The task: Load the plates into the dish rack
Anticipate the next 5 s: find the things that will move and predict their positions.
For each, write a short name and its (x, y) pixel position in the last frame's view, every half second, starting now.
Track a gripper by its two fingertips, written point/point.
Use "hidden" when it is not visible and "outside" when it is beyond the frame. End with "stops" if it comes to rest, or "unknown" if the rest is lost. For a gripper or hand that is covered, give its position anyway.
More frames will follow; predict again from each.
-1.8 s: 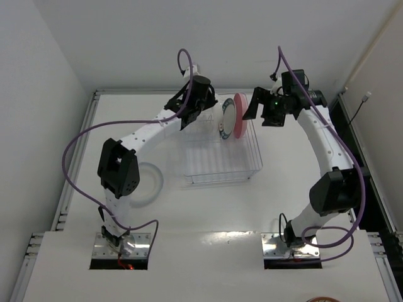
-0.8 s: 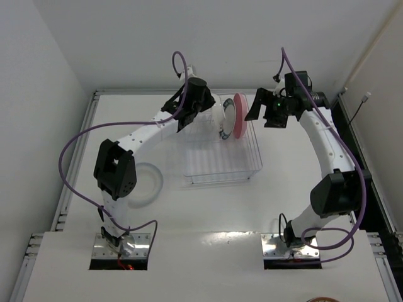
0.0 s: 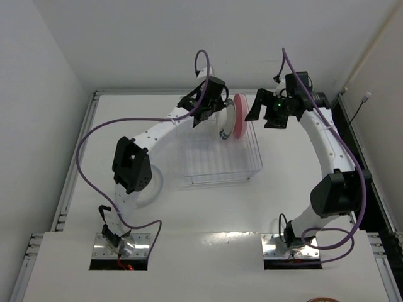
robot's left gripper: (220, 101)/(220, 101) (218, 104)/(218, 104) (217, 104)/(217, 104) (215, 104)/(215, 104) (214, 105)/(214, 105) (214, 104)/(214, 104) (214, 110)/(214, 110) (208, 114)/(215, 113) (200, 122)/(220, 124) (216, 114)/(231, 114) (222, 112)/(237, 112)
robot's right gripper: (247, 119)/(263, 125) (247, 120)/(263, 126) (246, 123)/(263, 129) (246, 123)/(262, 129) (259, 132)/(273, 137) (257, 143)/(265, 145) (254, 145)/(254, 145) (253, 145)/(254, 145) (249, 145)/(253, 146) stops

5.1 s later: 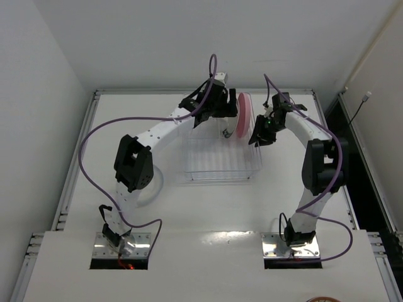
white deep plate: (141, 184) (141, 184) (141, 184) (141, 184) (141, 184) (141, 184) (141, 184) (142, 182) (161, 148) (166, 117) (190, 112)
robot's left gripper: (223, 112)/(238, 112) (221, 113)/(237, 115) (218, 115)/(236, 119) (207, 108)/(226, 112) (147, 118)/(173, 114) (144, 165)/(167, 162) (149, 177)/(171, 175) (156, 181)/(162, 180) (159, 140)/(159, 140) (161, 99)/(161, 99) (195, 90)/(195, 90)
robot's right gripper: (249, 144)/(253, 145) (249, 144)/(253, 145) (248, 144)/(252, 145) (247, 144)/(252, 146) (243, 138)/(255, 143) (248, 133)/(262, 138) (249, 135)/(264, 140) (249, 137)/(265, 141) (250, 137)/(265, 142) (250, 139)/(265, 144) (252, 140)/(267, 145)

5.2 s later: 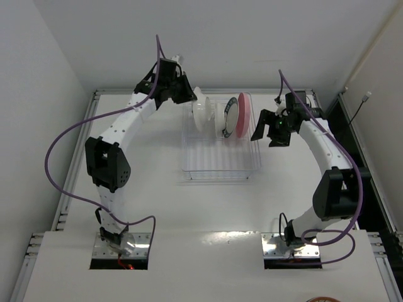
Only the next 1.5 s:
white deep plate: (201, 109) (200, 117) (201, 122) (202, 122)
robot's left gripper: (196, 98)/(196, 98) (198, 105)/(198, 105) (199, 110)/(199, 110) (194, 109)/(215, 106)

